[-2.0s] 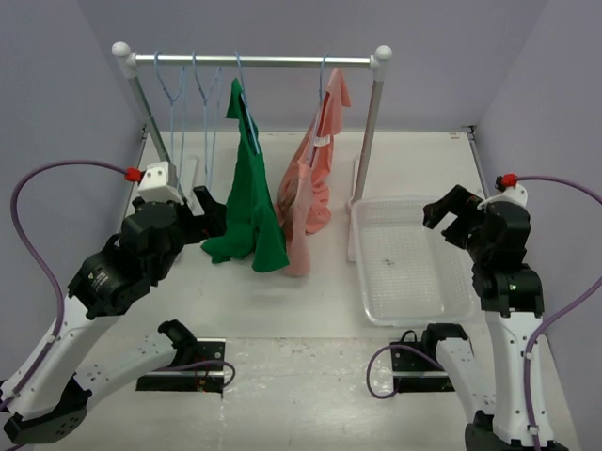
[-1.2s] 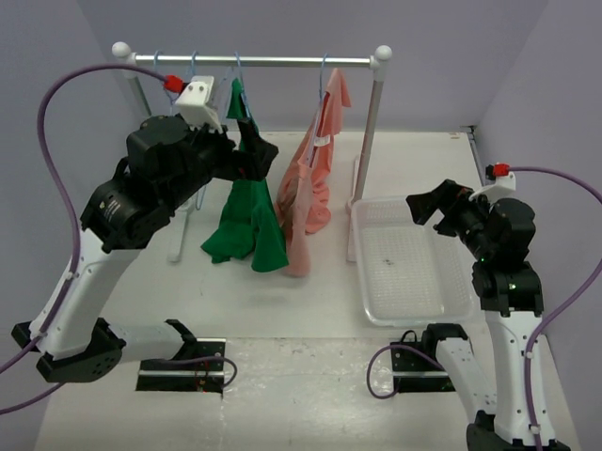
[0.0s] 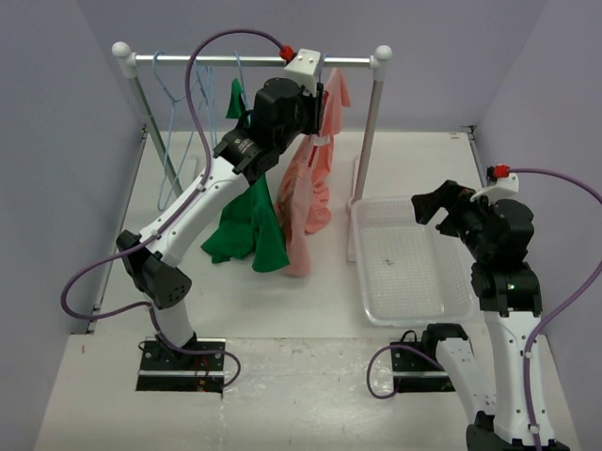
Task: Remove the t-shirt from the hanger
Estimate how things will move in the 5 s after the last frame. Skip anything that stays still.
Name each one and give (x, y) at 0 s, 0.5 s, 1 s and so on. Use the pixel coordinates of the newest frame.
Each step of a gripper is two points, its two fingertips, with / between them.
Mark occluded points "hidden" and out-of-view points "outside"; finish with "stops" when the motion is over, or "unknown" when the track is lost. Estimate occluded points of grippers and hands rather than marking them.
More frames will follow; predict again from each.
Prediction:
pink t-shirt: (308, 183) (310, 180) (298, 179) (280, 231) (264, 265) (273, 260) (286, 251) (284, 260) (310, 238) (420, 169) (451, 190)
blue wire hanger: (318, 127) (317, 125) (291, 130) (276, 205) (270, 239) (269, 240) (273, 227) (278, 208) (274, 163) (275, 159) (276, 164)
robot's left gripper: (312, 105)/(322, 108) (321, 104)/(321, 104) (289, 116)/(289, 116) (270, 199)/(270, 199) (264, 237)/(264, 237) (263, 238)/(263, 238) (254, 237)/(254, 237) (261, 220)/(261, 220) (267, 164)/(267, 164) (265, 166)/(265, 166) (269, 171)/(269, 171)
robot's right gripper: (414, 196)/(447, 204) (414, 199)/(446, 207) (408, 203)/(440, 206) (366, 228)/(392, 211) (345, 221)/(358, 191) (350, 194)/(350, 194) (393, 160)/(393, 160) (360, 192)/(361, 192) (356, 177)/(356, 177) outside outside

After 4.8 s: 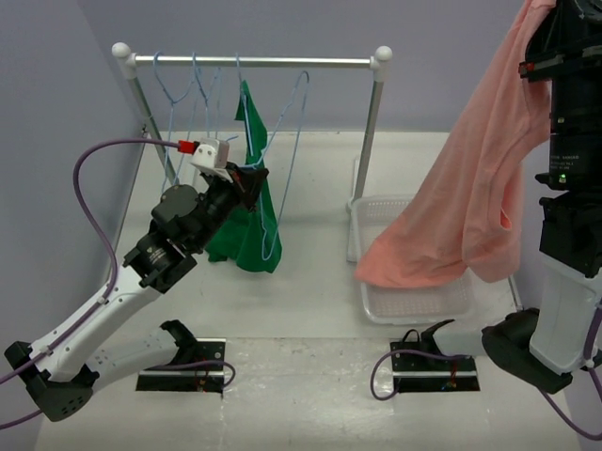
pink t-shirt: (470, 182) (427, 198) (400, 218) (393, 236) (394, 241) stops
blue wire hanger: (275, 162) (277, 167) (279, 172) (284, 175) (292, 167) (297, 139) (315, 123) (330, 113) (338, 116) (335, 150) (330, 121)
robot's left gripper: (266, 169)/(266, 169) (270, 173)/(270, 173) (268, 174)/(268, 174) (276, 180)/(276, 180) (286, 174)/(286, 174) (292, 135)/(292, 135) (312, 118)/(312, 118) (329, 105)/(329, 105) (336, 102)/(336, 102) (335, 138)/(335, 138) (323, 122)/(323, 122)
robot's right gripper: outside (516, 27)/(516, 27) (454, 147)/(454, 147) (410, 232)/(410, 232) (397, 224)/(426, 242) (403, 221)/(433, 237) stops

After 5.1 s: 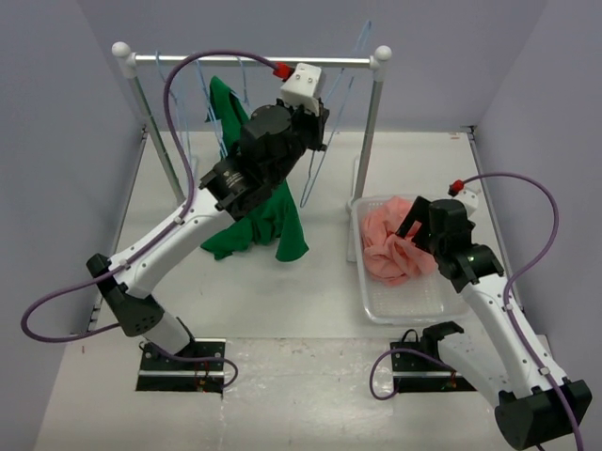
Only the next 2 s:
blue wire hanger: (329, 112) (324, 103) (318, 112) (319, 120) (319, 128)
robot's left gripper: (327, 110)/(327, 110) (320, 86)/(320, 86) (318, 103)/(320, 103) (298, 120)/(335, 131) (239, 179)/(276, 188)

